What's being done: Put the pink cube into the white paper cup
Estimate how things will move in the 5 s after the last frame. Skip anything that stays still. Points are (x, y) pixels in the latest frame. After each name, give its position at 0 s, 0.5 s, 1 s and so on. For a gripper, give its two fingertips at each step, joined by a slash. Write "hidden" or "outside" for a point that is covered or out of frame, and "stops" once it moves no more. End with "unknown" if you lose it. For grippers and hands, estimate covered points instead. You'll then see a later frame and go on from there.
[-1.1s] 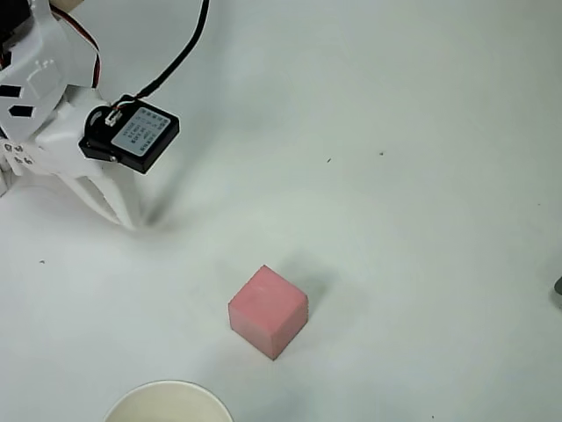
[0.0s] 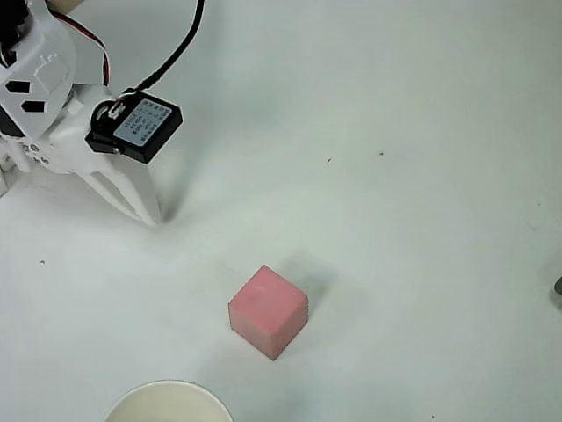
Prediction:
pink cube: (269, 311) (269, 311) (269, 311) (269, 311) (269, 311) (269, 311) (270, 312) (271, 314) (272, 315) (269, 320) (252, 335)
white robot gripper: (150, 223)/(158, 223) (169, 219)/(178, 221) (202, 235)/(212, 237) (230, 257)/(257, 260) (216, 267)/(277, 277) (207, 276)/(287, 291) (217, 288)/(296, 303) (228, 299)/(300, 315) (237, 308)/(303, 324) (229, 311)/(302, 328) (204, 325)/(285, 347)

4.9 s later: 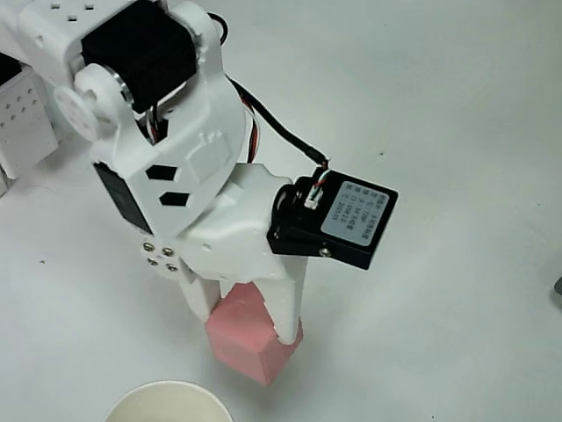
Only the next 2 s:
pink cube: (255, 331) (241, 347) (199, 378) (172, 399) (155, 412)
white robot gripper: (207, 323)/(287, 343) (190, 337)/(276, 361) (146, 361)/(233, 392) (120, 381)/(208, 410) (104, 395)/(193, 420)

